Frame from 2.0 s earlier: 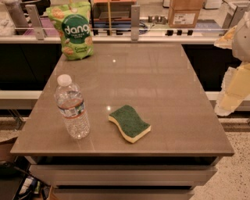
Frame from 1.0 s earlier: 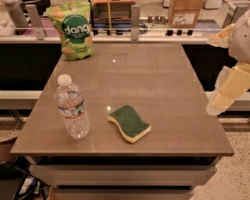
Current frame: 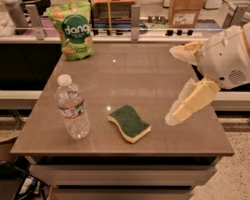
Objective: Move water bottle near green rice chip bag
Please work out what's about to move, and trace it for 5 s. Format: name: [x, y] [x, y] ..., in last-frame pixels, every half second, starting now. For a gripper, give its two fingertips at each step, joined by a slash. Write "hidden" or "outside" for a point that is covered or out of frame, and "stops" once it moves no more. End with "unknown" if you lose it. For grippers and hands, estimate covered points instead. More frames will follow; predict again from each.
robot gripper: [168, 121]/[170, 50] [147, 126]/[158, 60] [129, 120]/[146, 58] [116, 116]/[135, 57] [106, 119]/[125, 61] [91, 122]/[115, 64] [75, 125]/[104, 67] [61, 129]/[92, 70] [50, 135]/[82, 73] [49, 121]/[71, 82] [49, 113]/[65, 86]

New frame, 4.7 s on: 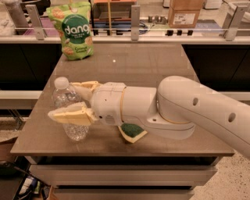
clear plastic water bottle: [70, 110] [69, 110] [68, 110] [68, 106] [76, 89] [87, 71] [100, 55] [110, 38] [112, 32] [110, 32] [109, 30]
robot gripper: [49, 115]/[66, 86] [49, 112]/[64, 87] [48, 111]/[62, 88] [49, 107]/[63, 84] [57, 87]/[71, 67] [70, 67]/[83, 51] [85, 50]/[96, 37] [95, 32]/[105, 22] [97, 25]/[107, 16] [95, 26]/[105, 17] [95, 24]/[104, 15]

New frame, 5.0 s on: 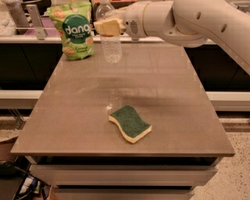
clear plastic water bottle: [109, 30] [107, 26] [104, 26] [102, 29] [101, 31] [102, 34] [103, 37] [104, 40] [103, 41] stops
robot gripper: [95, 24]/[104, 15] [93, 19]/[102, 11] [92, 19]/[100, 11] [90, 22]/[98, 14] [90, 25]/[98, 17] [90, 28]/[99, 20] [91, 31]/[100, 24] [92, 35]/[100, 27] [92, 36]/[100, 28] [90, 37]/[100, 28] [88, 38]/[101, 28]

